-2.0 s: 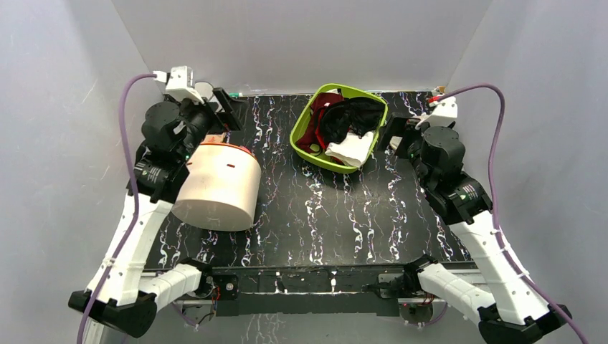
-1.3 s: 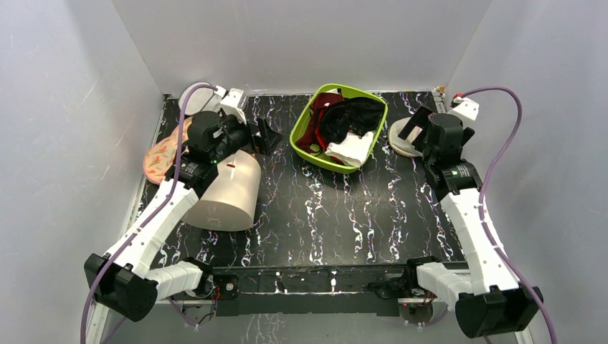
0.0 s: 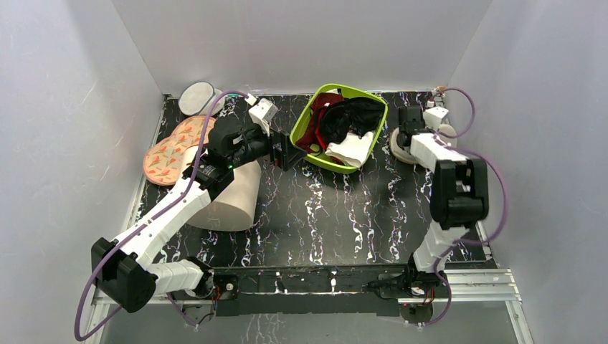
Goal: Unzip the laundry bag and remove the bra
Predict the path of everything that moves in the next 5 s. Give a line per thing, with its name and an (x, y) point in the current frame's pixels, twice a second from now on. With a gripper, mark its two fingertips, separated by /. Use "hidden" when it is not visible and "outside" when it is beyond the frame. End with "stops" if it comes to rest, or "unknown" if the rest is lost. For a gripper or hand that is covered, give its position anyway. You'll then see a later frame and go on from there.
white mesh laundry bag with beige trim: (422, 143) (393, 160) (339, 195) (296, 208) (317, 200) (315, 201) (308, 203) (306, 201) (320, 202) stops
robot's left gripper: (287, 137)/(306, 152) (286, 137)/(306, 151) (279, 135)/(301, 149) (269, 134)/(293, 147) (266, 133)/(291, 145) (229, 127)/(259, 131) (227, 128)/(258, 130) (227, 128)/(258, 130) (245, 131)/(273, 138) (284, 147)/(305, 160) (307, 168)/(323, 177)
robot's right gripper: (423, 149)/(425, 149) (396, 161)/(397, 161) (320, 204)/(320, 204) (341, 186)/(348, 187) (333, 174)/(360, 171) (285, 208)/(307, 196) (303, 206)/(308, 204) (290, 203)/(291, 203) (334, 201)/(334, 201) (344, 194)/(353, 195) (344, 193)/(356, 193)

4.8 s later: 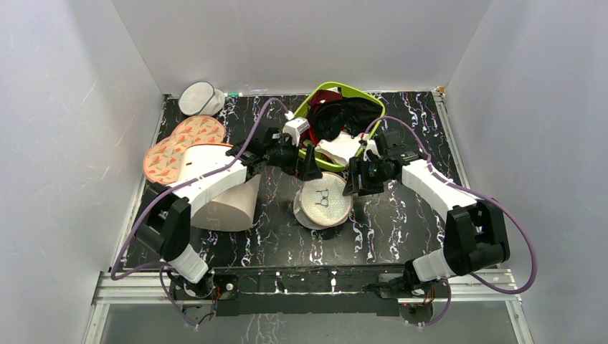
white mesh laundry bag with beige trim: (323, 201) (322, 201) (323, 201) (312, 192) (301, 183) (301, 172) (306, 168) (314, 182) (317, 193) stops
robot's left gripper: (306, 166)/(322, 176) (312, 182)/(322, 187) (319, 186)/(319, 186) (314, 181)/(315, 181) (295, 168)/(296, 168) (296, 154)/(296, 154) (301, 152)/(301, 152) (283, 160)/(297, 155) (290, 150)/(308, 164) (315, 200)/(318, 221) (318, 205)/(318, 214)
robot's right gripper: (344, 193)/(356, 193) (343, 192)/(355, 192) (343, 184)/(364, 184) (345, 179)/(368, 180) (320, 201)/(337, 200) (315, 199)/(328, 207) (313, 181)/(318, 186) (327, 198)/(327, 198) (330, 197)/(341, 199) (339, 189)/(358, 185) (337, 202)/(353, 198)

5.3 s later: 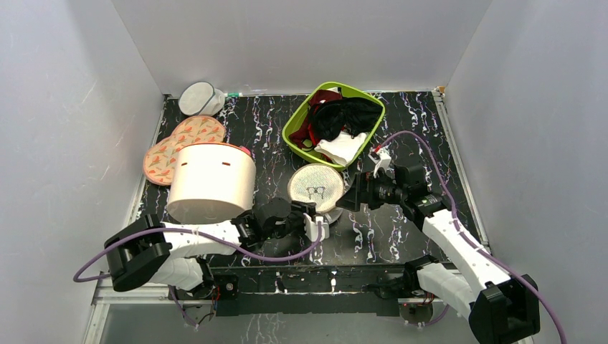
robot's left gripper: (316, 206)/(317, 211) (316, 206)/(316, 206) (311, 198)/(311, 198) stops
robot's right gripper: (337, 203)/(352, 199) (334, 207)/(349, 203) (314, 215)/(329, 202) (316, 211)/(324, 195) (314, 211)/(320, 197) (311, 208)/(320, 192) (310, 205)/(322, 187) (327, 190)/(344, 177) (322, 207)/(325, 202) (312, 203)/(316, 197) (314, 199)/(319, 192)

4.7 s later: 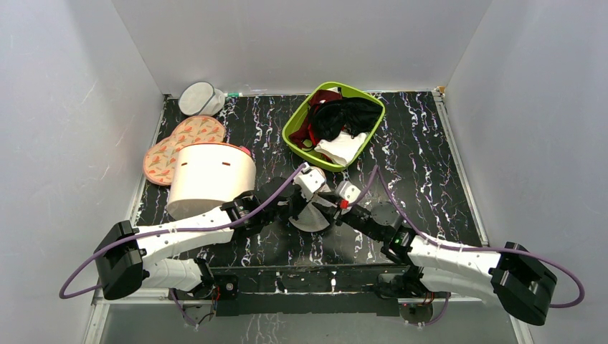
robot's left gripper: (310, 196)/(310, 196) (311, 197)/(311, 197) (311, 197)/(311, 197) (311, 197)/(311, 197) (311, 197)/(311, 197) (312, 195)/(312, 195) (310, 194)/(312, 197) (307, 191)/(317, 207) (309, 196)/(310, 197) (308, 195)/(309, 196) (301, 185)/(310, 197)
robot's right gripper: (312, 201)/(316, 195) (314, 199)/(318, 193) (316, 198)/(318, 194) (319, 194)/(321, 192) (319, 194)/(320, 193) (328, 193)/(328, 193) (334, 189)/(334, 189) (321, 200)/(321, 200) (321, 198)/(321, 198) (330, 190)/(330, 190) (323, 200)/(323, 200)

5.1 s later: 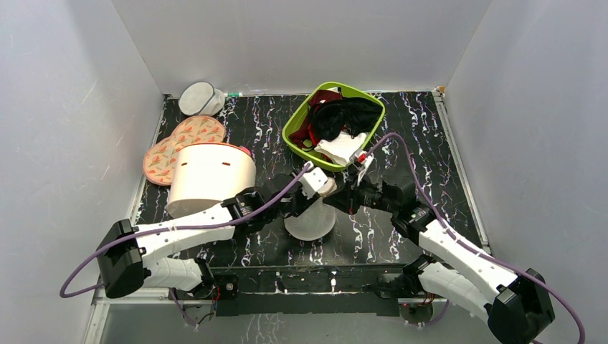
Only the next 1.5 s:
robot's left gripper: (302, 186)/(309, 196) (304, 186)/(316, 205) (309, 197)/(311, 200) (309, 197)/(309, 197)
robot's right gripper: (323, 199)/(323, 199) (321, 202)/(321, 202) (320, 202)/(320, 202) (332, 191)/(332, 191)

